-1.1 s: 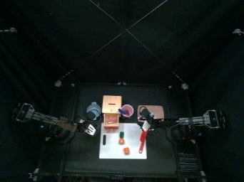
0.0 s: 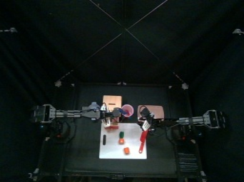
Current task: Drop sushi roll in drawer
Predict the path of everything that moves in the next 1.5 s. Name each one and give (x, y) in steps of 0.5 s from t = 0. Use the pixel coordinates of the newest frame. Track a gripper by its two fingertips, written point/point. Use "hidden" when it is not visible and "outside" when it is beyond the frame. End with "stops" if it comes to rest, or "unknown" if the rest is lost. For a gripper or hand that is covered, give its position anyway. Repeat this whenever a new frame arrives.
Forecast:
left gripper: (108, 127)/(107, 113) (110, 128)/(110, 116) (111, 131)/(111, 119) (111, 131)/(111, 120)

